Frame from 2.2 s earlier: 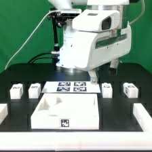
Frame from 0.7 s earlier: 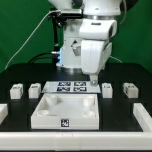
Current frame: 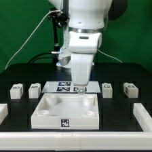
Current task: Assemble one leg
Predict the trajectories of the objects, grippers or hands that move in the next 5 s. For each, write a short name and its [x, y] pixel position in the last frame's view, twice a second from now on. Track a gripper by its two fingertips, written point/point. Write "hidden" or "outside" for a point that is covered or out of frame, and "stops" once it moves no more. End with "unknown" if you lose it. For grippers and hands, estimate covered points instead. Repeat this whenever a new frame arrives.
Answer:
white square tabletop: [67, 110] [67, 110] [67, 110] [66, 110] [66, 110] [72, 112] [91, 115] [105, 118] [107, 118] stops
gripper: [83, 92]/[85, 82] [76, 97]/[78, 87] [76, 103]/[78, 92] [76, 102]/[77, 95] [77, 99]/[77, 98] [77, 99]/[77, 98] [95, 103]/[95, 102] [110, 106]/[110, 105] [111, 110]/[110, 103] [110, 112]/[108, 101] [112, 98]/[114, 89]

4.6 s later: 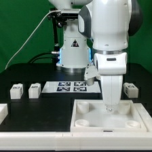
white table leg with tags: [131, 90] [131, 90] [131, 90] [131, 90] [131, 90] [131, 90] [131, 90] [130, 90] [130, 90] [129, 90] [129, 78]
gripper: [110, 111]/[109, 100] [112, 99]/[114, 90] [104, 99]/[116, 91] [113, 94]/[134, 91] [127, 92]/[148, 90] [125, 92]/[146, 90] [125, 92]/[145, 90] [120, 94]/[139, 93] [120, 93]/[136, 92] [125, 93]/[133, 92] [124, 81]/[133, 80]

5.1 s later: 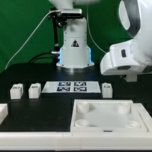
white table leg with tags: [129, 75] [133, 79] [126, 73] [121, 68] [122, 73] [122, 78] [128, 79] [132, 87] [131, 91] [132, 99] [134, 105]
gripper: [125, 77]/[134, 77] [129, 83]/[138, 83] [119, 71]/[129, 70] [116, 67]/[127, 66] [117, 72]/[128, 71] [116, 76]/[127, 75] [122, 78]/[134, 77] [126, 87]/[139, 86] [124, 89]/[137, 87] [126, 95]/[138, 93] [126, 105]/[138, 103]

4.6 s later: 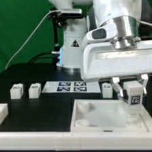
white table leg with tags: [133, 101] [134, 106] [135, 111] stops
gripper: [126, 97]/[138, 96] [126, 106]/[139, 104] [128, 110]/[141, 108] [122, 111]/[147, 107] [121, 111]/[148, 107] [119, 111]/[146, 107] [122, 105]/[149, 100] [122, 103]/[151, 98] [130, 104]/[144, 101] [129, 104]/[143, 102] [128, 103]/[140, 106]

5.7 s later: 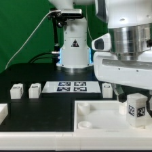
gripper: [125, 103]/[147, 108] [124, 107]/outside [124, 109]/[151, 104] [131, 107]/[144, 105] [130, 106]/[143, 108] [131, 105]/[140, 109] [126, 104]/[150, 110] [124, 107]/outside [126, 108]/[151, 107] [132, 108]/[145, 107] [131, 107]/[144, 110]

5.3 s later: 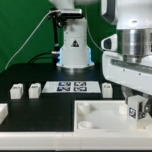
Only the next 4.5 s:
gripper: [132, 106]/[142, 110] [129, 105]/[146, 112] [122, 106]/outside [124, 109]/outside [129, 109]/[147, 107] [132, 109]/[145, 108] [133, 107]/[145, 110] [135, 106]/[143, 111] [128, 104]/[151, 113] [123, 107]/outside

